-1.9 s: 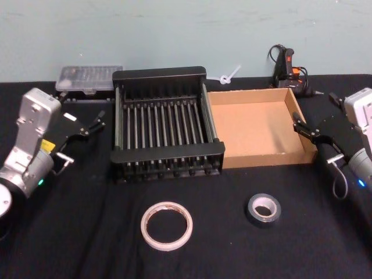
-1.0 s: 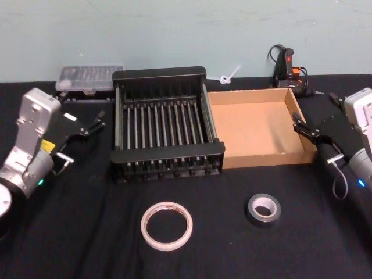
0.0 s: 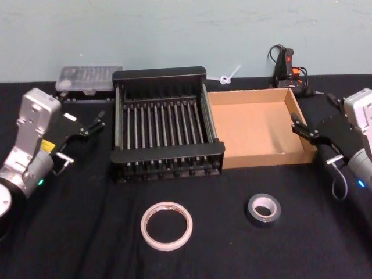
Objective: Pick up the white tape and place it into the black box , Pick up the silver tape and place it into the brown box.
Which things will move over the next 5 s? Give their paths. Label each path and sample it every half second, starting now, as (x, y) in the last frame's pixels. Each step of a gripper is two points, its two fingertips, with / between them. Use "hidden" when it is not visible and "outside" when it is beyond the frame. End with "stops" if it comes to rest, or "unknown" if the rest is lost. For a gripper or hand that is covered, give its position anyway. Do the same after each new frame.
silver tape roll: (263, 210) (263, 210) (263, 210) (263, 210) (263, 210) (263, 210) (263, 210) (263, 210) (261, 209) (266, 206) (268, 201)
robot's right gripper: (293, 113)/(327, 96) (282, 124)/(314, 105) (276, 144)/(305, 122) (271, 178)/(297, 154) (269, 200)/(293, 177) (264, 202)/(287, 179) (261, 203)/(284, 180) (260, 203)/(283, 180) (264, 199)/(279, 183) (270, 194)/(275, 189) (272, 187)/(276, 184)

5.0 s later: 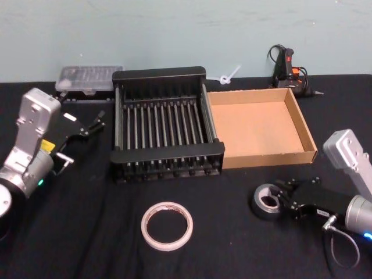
silver tape roll: (268, 201) (273, 168) (265, 139) (258, 110) (255, 116) (251, 121) (249, 124) stops
robot's right gripper: (272, 187)/(276, 184) (277, 156)/(281, 153) (277, 117)/(281, 114) (264, 99)/(268, 96) (255, 102)/(259, 100) (255, 102)/(259, 100) (249, 104)/(262, 97) (243, 107)/(268, 94) (243, 108)/(268, 94) (248, 111)/(273, 95) (251, 133)/(273, 112)

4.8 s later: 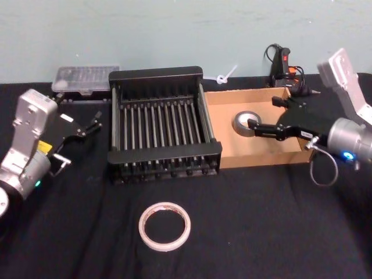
robot's right gripper: (251, 122)/(275, 102) (246, 160)/(266, 136) (230, 191)/(248, 164) (205, 202)/(221, 173) (185, 210)/(197, 178) (174, 218)/(185, 186) (168, 215)/(180, 185) (166, 216)/(178, 186) (167, 218)/(179, 188) (166, 218)/(179, 188) (168, 212)/(176, 192)

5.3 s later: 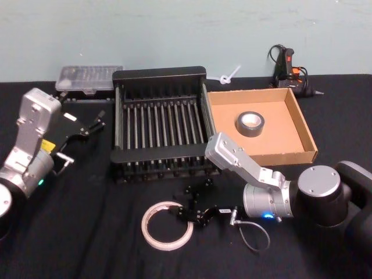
white tape roll: (167, 226) (172, 224) (171, 217) (177, 195) (184, 154) (182, 120) (175, 103) (171, 103) (171, 113) (172, 121) (172, 128)
robot's right gripper: (170, 208)/(175, 196) (173, 204)/(175, 200) (173, 198)/(175, 194) (181, 173)/(182, 169) (192, 132)/(194, 129) (190, 99)/(193, 96) (185, 83)/(187, 81) (181, 87)/(183, 85) (179, 88)/(182, 85) (173, 91)/(186, 81) (168, 95)/(191, 77)

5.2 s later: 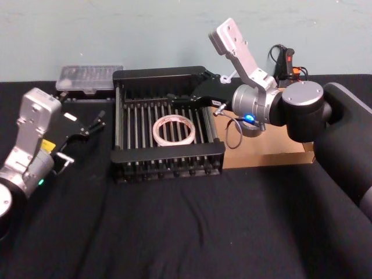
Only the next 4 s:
robot's right gripper: (168, 96)/(191, 77) (170, 93)/(193, 74) (188, 82)/(213, 64) (222, 79)/(250, 63) (253, 93)/(282, 80) (260, 111)/(288, 99) (261, 115)/(289, 104) stops

